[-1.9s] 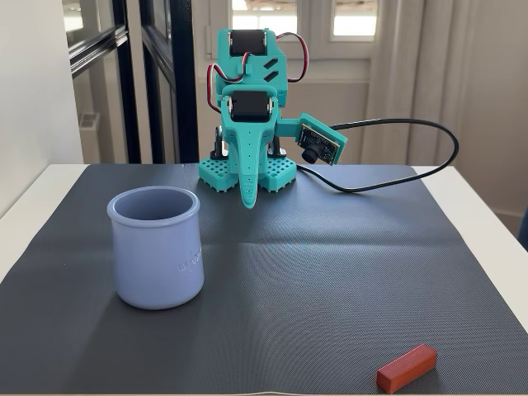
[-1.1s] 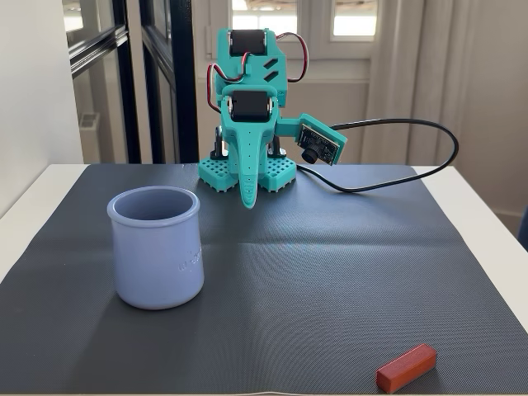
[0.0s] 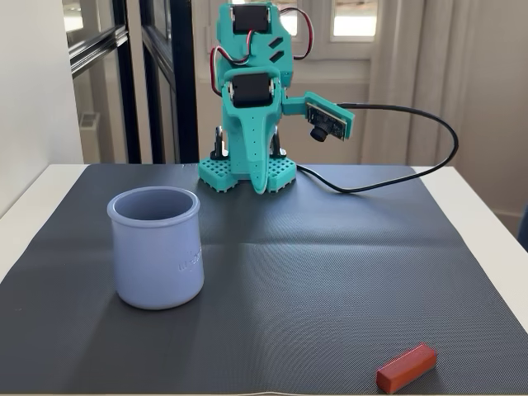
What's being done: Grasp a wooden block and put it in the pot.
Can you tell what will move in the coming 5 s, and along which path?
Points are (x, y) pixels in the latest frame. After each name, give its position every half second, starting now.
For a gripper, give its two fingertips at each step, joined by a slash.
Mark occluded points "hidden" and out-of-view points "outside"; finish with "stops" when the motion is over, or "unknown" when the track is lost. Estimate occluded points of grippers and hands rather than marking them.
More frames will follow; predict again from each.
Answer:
gripper: (264, 189)/(264, 189) (344, 191)/(344, 191) (433, 230)/(418, 236) (463, 240)/(446, 249) (426, 298)/(408, 305) (381, 284)/(362, 284) (431, 315)/(410, 314) (451, 337)/(430, 335) (458, 361)/(436, 359) (430, 362)/(410, 358) (426, 361)/(406, 357)

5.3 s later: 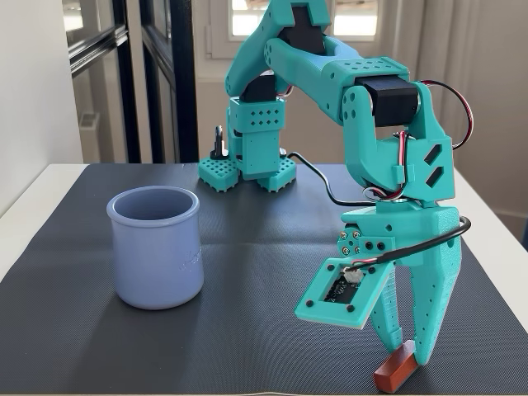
red wooden block: (398, 366) (377, 341) (323, 277) (234, 201) (172, 175) (155, 166) hidden hidden hidden hidden hidden
gripper: (423, 360)/(412, 358) (420, 360)/(409, 358) (349, 273)/(337, 273) (247, 195)/(235, 195) (178, 175)/(166, 174) (169, 165)/(158, 164) (169, 167)/(141, 164) (170, 163)/(168, 163) (188, 123)/(188, 123) (212, 164)/(212, 163) (223, 193)/(223, 193)

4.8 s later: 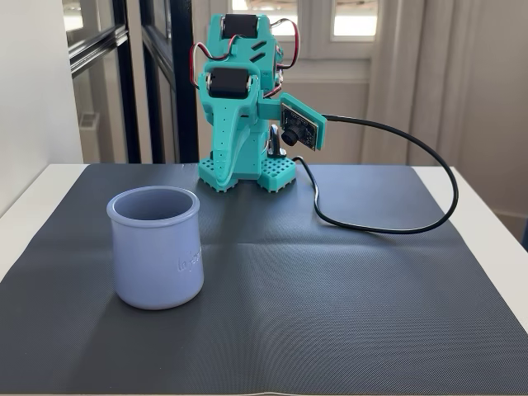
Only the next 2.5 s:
gripper: (222, 182)/(222, 182) (224, 207)/(224, 206) (234, 207)/(234, 207) (246, 207)/(246, 207) stops

